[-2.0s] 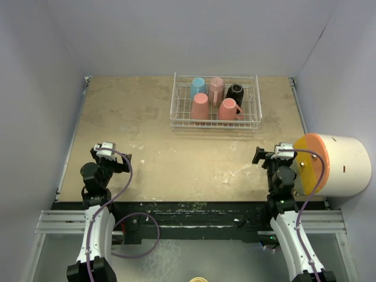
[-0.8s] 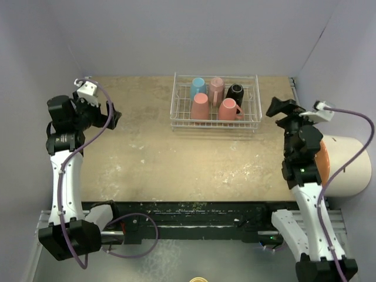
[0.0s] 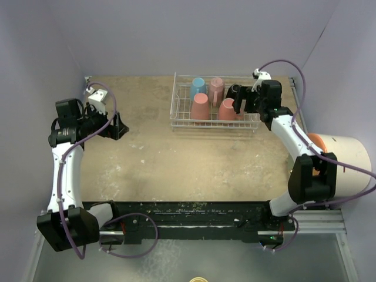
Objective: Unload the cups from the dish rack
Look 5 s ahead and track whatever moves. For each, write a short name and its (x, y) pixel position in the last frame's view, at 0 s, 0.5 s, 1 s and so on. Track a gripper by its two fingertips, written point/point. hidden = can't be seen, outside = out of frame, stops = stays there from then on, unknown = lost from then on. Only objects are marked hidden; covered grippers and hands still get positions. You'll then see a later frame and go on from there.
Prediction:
salmon mug with white interior: (229, 110) (227, 111) (225, 113) (229, 113) (228, 112) (225, 110) (227, 108) (221, 97) (192, 106) (149, 124) (138, 128)
robot's left gripper: (111, 122)/(128, 128) (112, 121)/(129, 129) (114, 120)/(130, 129) (114, 121)/(130, 130) (114, 121)/(130, 130) (113, 119)/(130, 129) (114, 121)/(130, 132) (113, 121)/(129, 132) (119, 120)/(134, 140) (124, 121)/(136, 145) (125, 123)/(131, 137)
robot's right gripper: (234, 104)/(251, 104) (222, 105)/(238, 104) (221, 115)/(237, 113) (231, 115)/(245, 115) (235, 118)/(241, 118) (228, 118)/(232, 117) (229, 117)/(232, 116) (237, 96)/(239, 96) (200, 112)/(202, 112) (156, 131)/(156, 132) (147, 136)/(148, 137)

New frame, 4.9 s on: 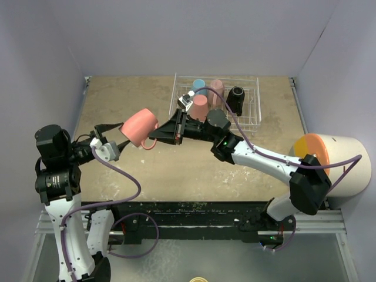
salmon mug with white interior: (139, 128) (133, 131) (126, 134) (124, 140) (122, 144) stops
tall salmon tumbler: (200, 110) (200, 110) (200, 110) (200, 110) (200, 110) (200, 110) (200, 110) (200, 110) (200, 110) (201, 110) (189, 95)
robot's left gripper: (125, 124)/(132, 139) (123, 122)/(123, 123) (119, 121)/(120, 121) (119, 135)/(119, 136) (114, 138)/(118, 142) (104, 115)/(118, 129) (105, 99)/(123, 113) (112, 107)/(128, 122) (114, 109)/(130, 124) (117, 112)/(132, 128) (124, 110)/(137, 131)
robot's right gripper: (149, 135)/(149, 136) (140, 141)/(140, 142) (173, 107)/(183, 112) (191, 112)/(209, 113) (193, 116)/(213, 116) (189, 105)/(210, 104) (191, 107)/(211, 103) (192, 106)/(209, 102) (192, 104)/(208, 100) (194, 101)/(208, 97) (190, 77)/(206, 76)

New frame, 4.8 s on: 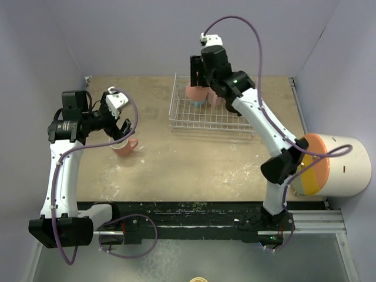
tall salmon tumbler: (197, 88) (172, 111) (149, 123) (146, 124) (138, 111) (129, 111) (125, 121) stops
robot's left gripper: (122, 112)/(135, 131) (126, 104)/(137, 129) (127, 102)/(136, 128) (132, 113)/(133, 115) (126, 95)/(127, 97) (121, 99)/(122, 100) (116, 120)/(118, 121) (119, 123)/(121, 124) (117, 113)/(127, 123) (107, 89)/(122, 103) (117, 96)/(133, 109)
robot's right gripper: (194, 77)/(210, 75) (172, 98)/(183, 100) (152, 107)/(155, 113) (144, 112)/(147, 118) (200, 85)/(215, 92) (212, 97)/(230, 102) (214, 103)/(233, 106) (213, 103)/(231, 106) (210, 104)/(229, 107) (200, 98)/(219, 98) (190, 103)/(205, 101)

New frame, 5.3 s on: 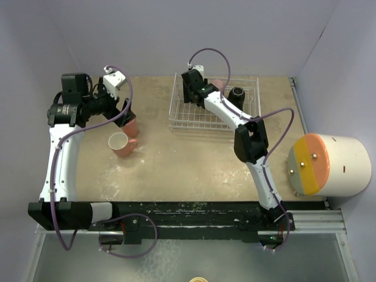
light blue mug: hidden hidden (186, 73) (161, 104) (145, 119) (145, 123) (144, 123) (138, 124) (135, 132) (139, 142) (149, 151)
robot's left gripper: (120, 101)/(135, 115) (122, 102)/(137, 118) (123, 107)/(137, 128) (126, 94)/(137, 119) (130, 102)/(136, 123) (130, 108)/(133, 130) (131, 114)/(133, 135) (131, 112)/(134, 125) (135, 119)/(136, 122) (149, 136)/(149, 139) (151, 143)/(151, 146)
robot's right gripper: (190, 98)/(202, 97) (198, 100)/(200, 100) (194, 86)/(195, 86) (166, 117)/(167, 117) (151, 128)/(152, 129) (153, 133)/(153, 134) (151, 130)/(152, 131) (142, 138)/(142, 138) (155, 125)/(162, 130) (201, 106)/(217, 109) (205, 110)/(222, 113)

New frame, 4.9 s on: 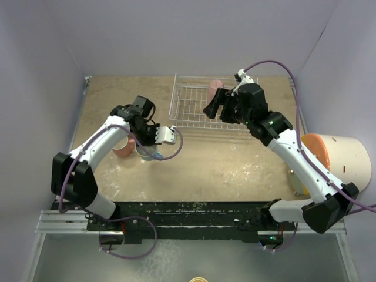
pale pink faceted mug: (216, 93) (216, 93) (216, 93) (216, 93) (216, 93) (216, 93) hidden hidden hidden (209, 81) (190, 93)
robot's left gripper: (151, 143)/(151, 146) (153, 144)/(153, 146) (155, 144)/(154, 147) (155, 142)/(155, 150) (154, 125)/(154, 145) (149, 107)/(152, 130) (129, 92)/(140, 114) (129, 98)/(141, 120) (127, 99)/(139, 121) (129, 101)/(140, 125) (137, 103)/(144, 128)
robot's right gripper: (205, 110)/(222, 113) (205, 114)/(222, 116) (205, 114)/(223, 115) (207, 110)/(225, 112) (209, 110)/(227, 111) (209, 109)/(227, 110) (208, 104)/(225, 105) (209, 104)/(223, 104) (216, 103)/(218, 103) (212, 89)/(214, 89) (192, 106)/(194, 106)

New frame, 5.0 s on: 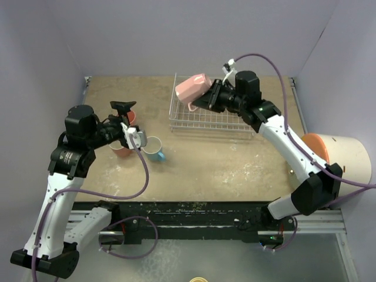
pale pink faceted mug: (193, 90) (169, 113) (152, 123) (153, 127) (153, 130) (149, 124) (150, 128) stops
robot's left gripper: (136, 103)/(143, 128) (142, 106)/(146, 130) (143, 111)/(146, 126) (147, 114)/(147, 117) (153, 118)/(153, 121) (147, 116)/(148, 118) (147, 124)/(148, 126) (148, 127)/(149, 129) (146, 114)/(151, 130) (137, 90)/(148, 109) (135, 92)/(149, 110)
robot's right gripper: (193, 103)/(195, 104) (164, 129)/(165, 130) (156, 137)/(156, 138) (155, 140)/(156, 143) (203, 105)/(213, 111) (217, 103)/(231, 108) (220, 106)/(236, 110) (223, 105)/(239, 109) (227, 103)/(245, 107) (230, 97)/(249, 100) (231, 98)/(248, 99)

